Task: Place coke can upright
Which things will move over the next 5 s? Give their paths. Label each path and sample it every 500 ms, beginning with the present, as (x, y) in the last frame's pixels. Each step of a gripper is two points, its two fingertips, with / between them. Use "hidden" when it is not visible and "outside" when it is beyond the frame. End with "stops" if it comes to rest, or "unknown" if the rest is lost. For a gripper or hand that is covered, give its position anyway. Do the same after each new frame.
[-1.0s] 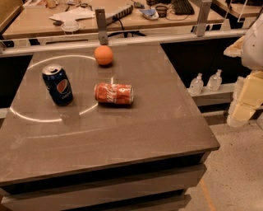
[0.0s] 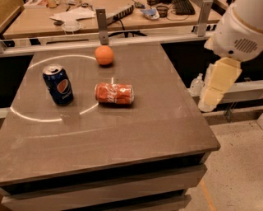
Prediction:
red coke can: (114, 94) (114, 94) (114, 94) (114, 94) (114, 94) (114, 94) (114, 94) (116, 90) (117, 74) (116, 75) (124, 80)
robot gripper: (204, 109)/(205, 46) (184, 100)/(190, 43) (164, 99)/(174, 44) (128, 106)/(136, 57) (111, 109)/(117, 66) (104, 110)/(109, 72) (97, 110)/(100, 78) (99, 101)/(101, 82) (98, 79)/(101, 63) (101, 75)/(104, 61) (113, 75)/(115, 63)

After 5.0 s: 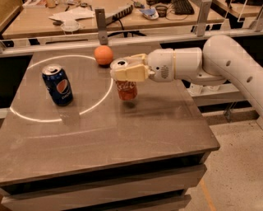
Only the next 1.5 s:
red coke can: (124, 80) (126, 83) (127, 87) (127, 89)
robot gripper: (113, 75)/(115, 63) (117, 79)/(119, 66) (120, 89)/(126, 69) (122, 96)/(132, 69)

